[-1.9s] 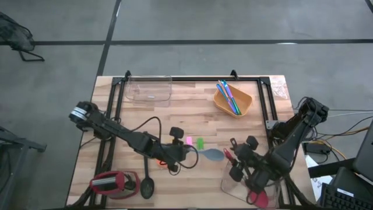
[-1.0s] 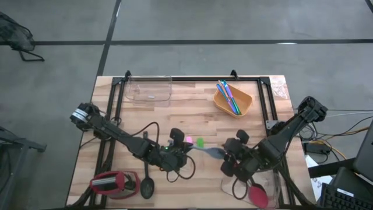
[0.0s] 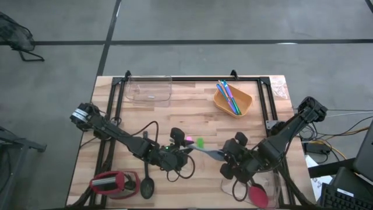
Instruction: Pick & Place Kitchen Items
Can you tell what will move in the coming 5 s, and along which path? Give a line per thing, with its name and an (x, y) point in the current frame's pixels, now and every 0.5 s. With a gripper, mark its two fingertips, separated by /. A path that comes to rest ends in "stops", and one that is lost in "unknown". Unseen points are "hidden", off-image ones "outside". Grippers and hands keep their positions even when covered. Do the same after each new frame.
blue-grey serving spoon: (203, 151) (216, 161) (230, 171) (240, 175) (242, 176) stops
robot's left gripper: (193, 141)/(193, 148) (193, 139)/(193, 146) (193, 139)/(193, 146) (193, 139)/(193, 146) (193, 139)/(193, 146) (192, 139)/(192, 146) (173, 138)/(175, 145) (146, 141)/(151, 146) (142, 147)/(147, 151) (139, 149)/(145, 153) (140, 151)/(146, 157)
robot's right gripper: (219, 152)/(219, 152) (232, 159)/(233, 159) (252, 178)/(252, 177) (259, 184)/(259, 183) (265, 188)/(266, 185) (256, 187)/(258, 180) (238, 174)/(241, 166) (228, 160)/(231, 154) (228, 158)/(230, 153) stops

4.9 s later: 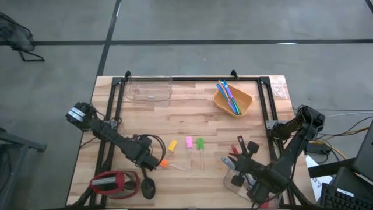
black slotted spoon: (144, 169) (145, 167) (144, 169) (146, 169) (151, 166) (154, 168) (152, 168) (154, 166) (164, 158) (175, 152) (186, 145)
robot's left gripper: (138, 151)/(144, 155) (140, 152)/(147, 160) (133, 153)/(141, 159) (137, 155)/(145, 161) (144, 149)/(150, 157) (149, 152)/(148, 163) (151, 153)/(147, 163) (151, 156)/(149, 160) (153, 150)/(152, 153) (169, 138)/(168, 141) (180, 130)/(178, 132)
robot's right gripper: (229, 156)/(229, 154) (228, 157)/(229, 155) (227, 159)/(229, 155) (227, 160)/(228, 158) (227, 159)/(228, 158) (225, 156)/(226, 154) (223, 154)/(225, 150) (224, 153)/(225, 151) (223, 153)/(224, 151) (223, 152)/(226, 148) (217, 155)/(220, 148)

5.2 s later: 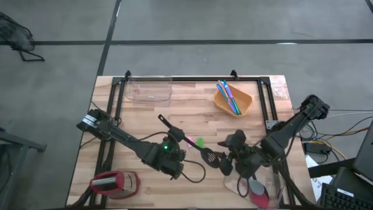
black slotted spoon: (191, 142) (193, 139) (194, 143) (199, 146) (213, 153) (225, 169) (231, 174) (235, 178) (237, 181) (239, 184) (240, 185)
robot's left gripper: (182, 130)/(180, 132) (185, 126)/(183, 128) (185, 125)/(184, 127) (185, 124)/(183, 128) (180, 128)/(181, 137) (178, 126)/(180, 135) (178, 126)/(180, 135) (178, 126)/(180, 135) (177, 127)/(180, 136) (175, 129)/(179, 138) (172, 132)/(176, 141)
robot's right gripper: (214, 153)/(218, 145) (213, 153)/(217, 146) (216, 149)/(216, 149) (222, 151)/(222, 151) (235, 162)/(235, 161) (246, 177)/(246, 177) (255, 182)/(255, 182) (261, 184)/(262, 182) (263, 186)/(266, 179) (249, 181)/(252, 172) (233, 160)/(238, 153)

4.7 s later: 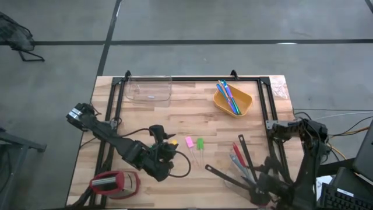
robot's left gripper: (175, 133)/(178, 143) (170, 130)/(175, 139) (169, 125)/(173, 133) (179, 128)/(182, 137) (182, 123)/(185, 132) (183, 119)/(186, 128) (186, 114)/(190, 122) (188, 112)/(192, 120) (188, 113)/(192, 120) (184, 117)/(189, 123) (182, 117)/(188, 123)
robot's right gripper: (242, 176)/(245, 167) (229, 148)/(234, 141) (223, 123)/(223, 123) (218, 118)/(218, 118) (238, 114)/(238, 114) (248, 113)/(248, 113) (243, 118)/(243, 118) stops

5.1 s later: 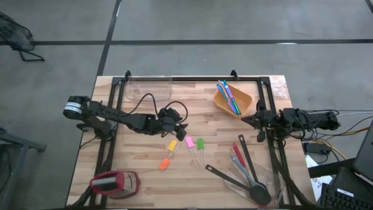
robot's left gripper: (182, 117)/(188, 123) (183, 117)/(188, 123) (183, 117)/(188, 123) (183, 118)/(189, 124) (181, 125)/(185, 130) (180, 125)/(185, 131) (180, 125)/(185, 130) (186, 125)/(190, 130) (187, 133)/(191, 140) (176, 146)/(180, 153) (169, 152)/(173, 159)

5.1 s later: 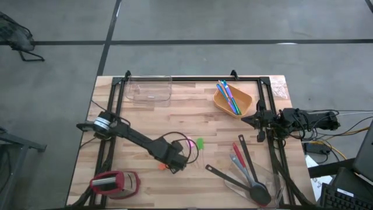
small orange spatula: (170, 157) (166, 155) (167, 157) hidden hidden (152, 93) hidden hidden (152, 94) stops
robot's left gripper: (168, 152)/(173, 159) (167, 154)/(169, 156) (169, 156)/(170, 157) (167, 136)/(167, 137) (162, 103)/(162, 103) (151, 84)/(152, 85) (149, 86)/(150, 88) (149, 86)/(151, 88) (160, 91)/(163, 95) (172, 115)/(175, 118) (175, 128)/(178, 131)

